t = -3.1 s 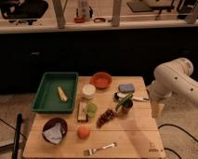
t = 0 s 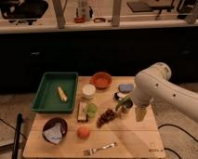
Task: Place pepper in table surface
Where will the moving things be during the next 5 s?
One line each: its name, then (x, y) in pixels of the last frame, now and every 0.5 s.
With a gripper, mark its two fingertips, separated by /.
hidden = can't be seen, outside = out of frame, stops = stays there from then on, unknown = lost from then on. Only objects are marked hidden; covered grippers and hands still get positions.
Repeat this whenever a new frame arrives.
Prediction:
green chili pepper: (124, 101) (124, 101) (124, 101) (124, 101) (124, 101) (124, 101) (124, 100) (123, 100) (124, 101) (124, 104) (125, 106)
robot's right gripper: (138, 122)/(129, 99) (133, 122)/(124, 99) (132, 116)/(121, 95) (131, 112)/(118, 93) (130, 110)/(117, 92) (130, 109)/(117, 92) (128, 106)/(120, 96) (125, 102)/(124, 101) (125, 100)/(124, 99) (122, 97)/(121, 96) (122, 95)/(121, 94)

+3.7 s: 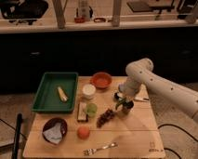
green chili pepper: (123, 100) (124, 102) (124, 105) (125, 107) (126, 109) (126, 112) (127, 114) (127, 117) (128, 121) (128, 125) (129, 129)
robot's right gripper: (125, 102)/(124, 101) (124, 98)/(123, 97) (122, 96)/(121, 95) (123, 96)/(122, 95) (124, 100)/(123, 99) (127, 106)/(126, 105) (129, 113)/(128, 112) (131, 119)/(130, 118) (132, 125)/(131, 123) (132, 129)/(131, 128) (132, 131)/(131, 129)

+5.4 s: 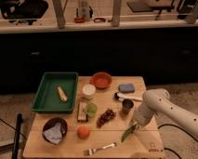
robot's right gripper: (133, 132)/(130, 129) (134, 134)/(129, 128) (139, 139)/(126, 124) (141, 140)/(125, 122) (141, 140)/(125, 122) (142, 140)/(125, 122) (142, 140)/(126, 122) (141, 139)/(125, 120) stops

